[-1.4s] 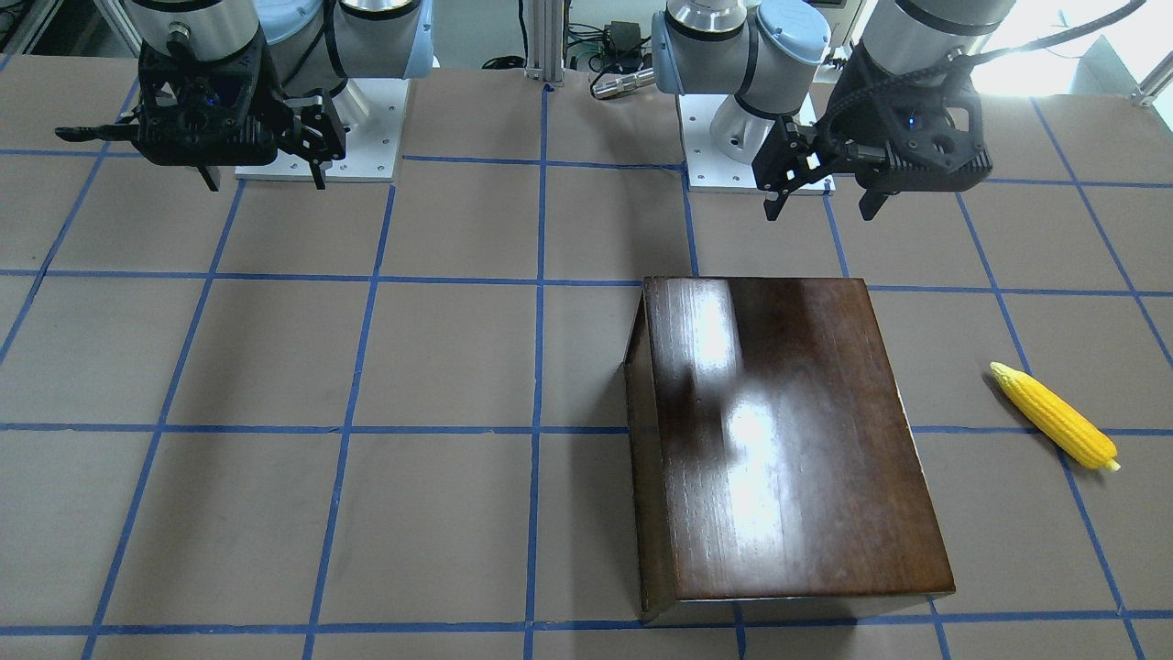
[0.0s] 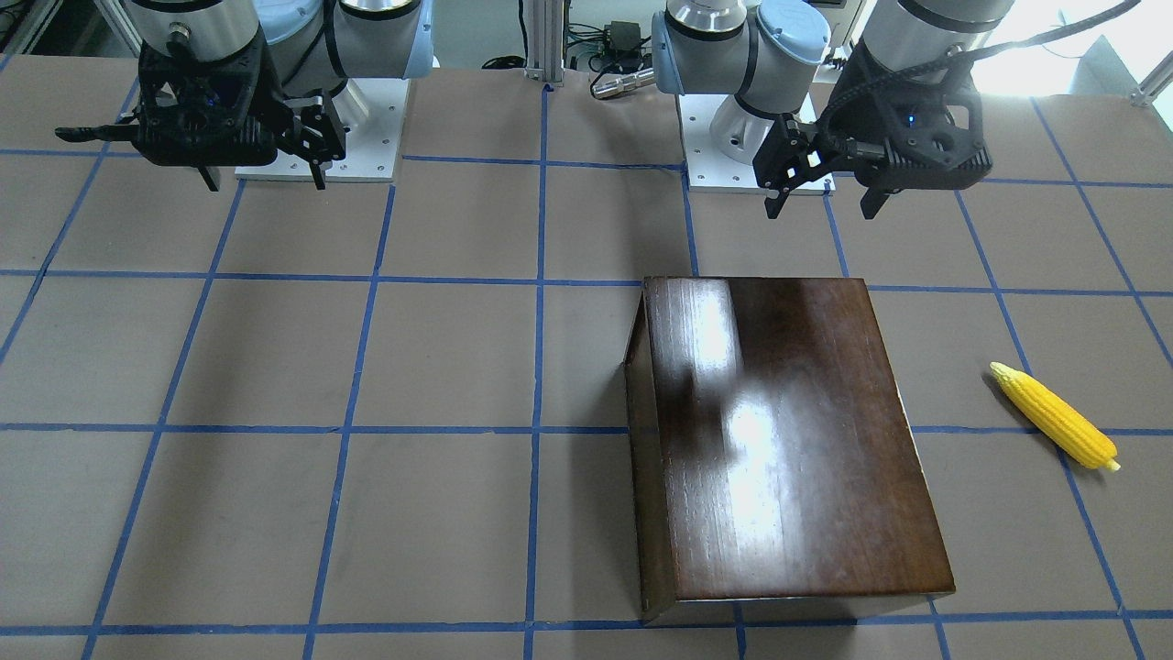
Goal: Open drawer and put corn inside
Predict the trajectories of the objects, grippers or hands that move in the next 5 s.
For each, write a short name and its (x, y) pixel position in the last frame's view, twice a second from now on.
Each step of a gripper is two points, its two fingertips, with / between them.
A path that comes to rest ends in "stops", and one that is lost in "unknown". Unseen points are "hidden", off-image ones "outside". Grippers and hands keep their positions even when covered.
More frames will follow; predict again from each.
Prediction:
robot's left gripper: (860, 216)/(773, 216) (861, 216)/(773, 216) (895, 213)/(806, 215) (1025, 227)/(943, 234) (1093, 281)/(1018, 289) (1068, 344)/(1001, 351) (1052, 391)/(988, 399) (1017, 419)/(962, 425) (986, 441)/(936, 434) (955, 444)/(908, 432) (942, 446)/(896, 434)

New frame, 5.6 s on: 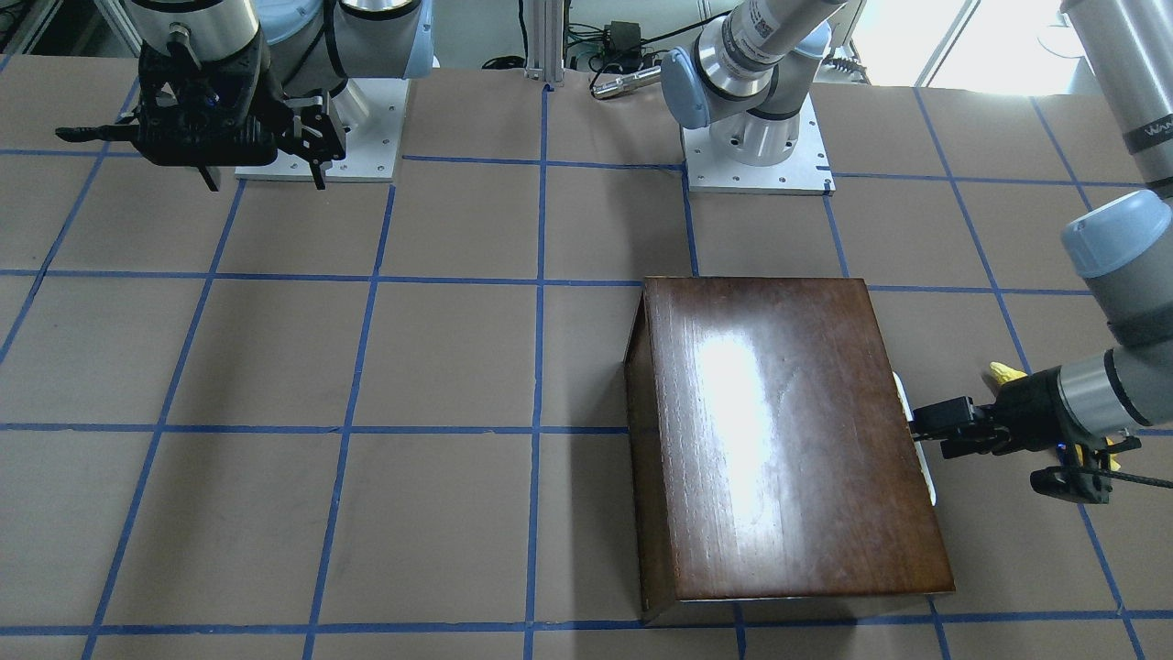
wooden drawer with handle: (788, 438) (793, 438) (797, 438) (813, 438) (836, 438) (852, 438) (867, 438) (876, 438) (885, 438) stops
robot's left gripper: (938, 450)/(893, 439) (942, 451)/(896, 440) (947, 451)/(902, 440) (956, 446)/(910, 436) (982, 437)/(937, 430) (1000, 430)/(956, 425) (1008, 427)/(964, 423) (1023, 422)/(981, 420) (1028, 420)/(985, 419) (1033, 417)/(989, 416) (1052, 409)/(1005, 406)

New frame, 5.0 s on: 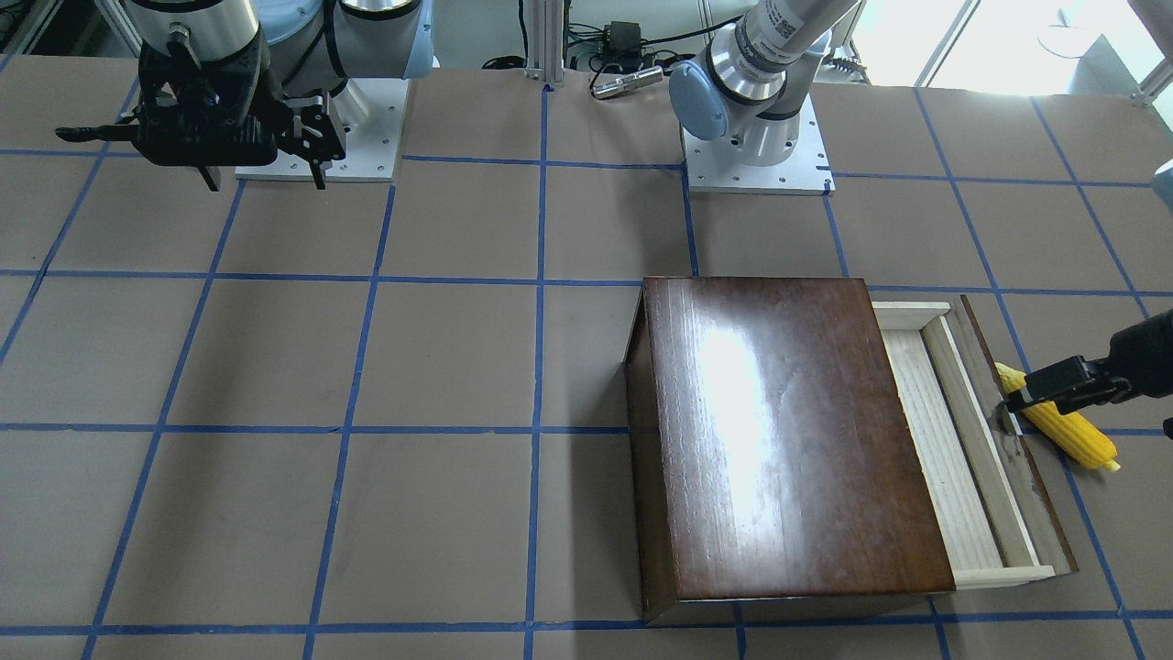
yellow corn cob: (1054, 416) (1054, 416) (1054, 416) (1054, 416) (1054, 416) (1054, 416) (1054, 416) (1056, 414) (1071, 407) (1089, 391) (1109, 369)
robot's left gripper: (1053, 408)/(1005, 406) (1086, 371)/(1029, 369) (1135, 352)/(1071, 355) (1144, 386)/(1083, 391) (1118, 412)/(1061, 414) (1098, 427)/(1043, 429) (1083, 432)/(1029, 434) (1073, 434)/(1030, 435) (1055, 433)/(1048, 433) (1053, 433)/(1051, 433) (1076, 424)/(1076, 424)

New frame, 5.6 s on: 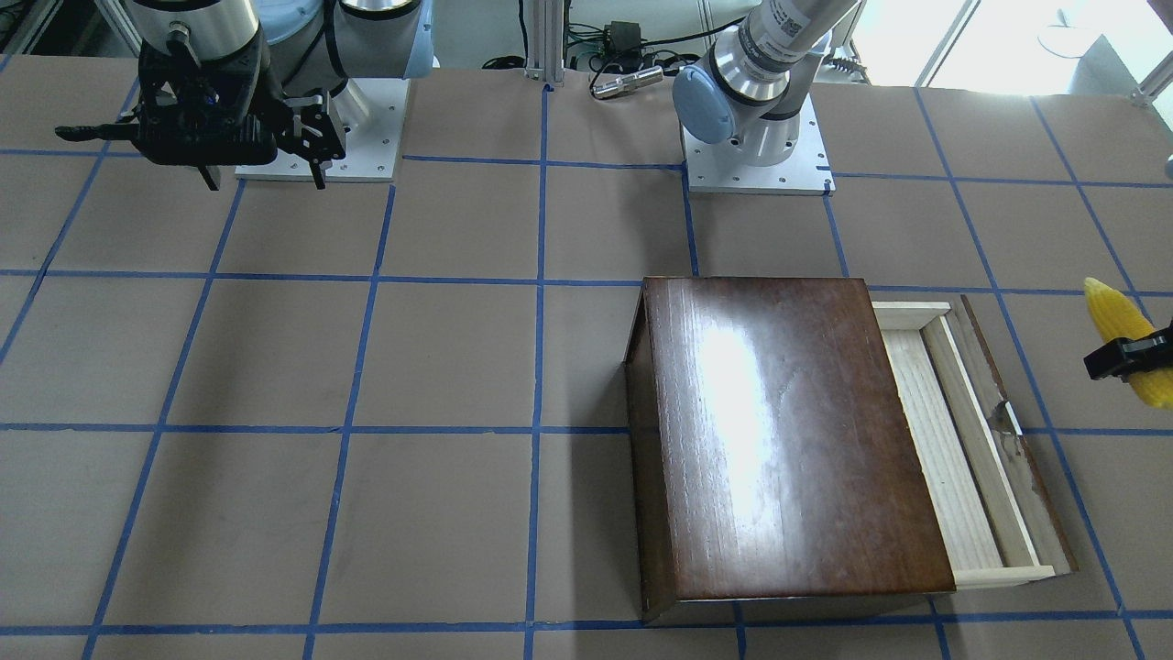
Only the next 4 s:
yellow corn cob: (1131, 345) (1076, 354) (1022, 363) (967, 372) (963, 375) (945, 404) (927, 433) stops
robot's left gripper: (1108, 380)/(1108, 380) (1053, 379)/(1053, 379) (955, 406)/(955, 406) (939, 413)/(939, 413) (962, 413)/(923, 411) (988, 409)/(912, 406) (1000, 380)/(919, 378) (983, 274)/(896, 271) (893, 258)/(805, 257)

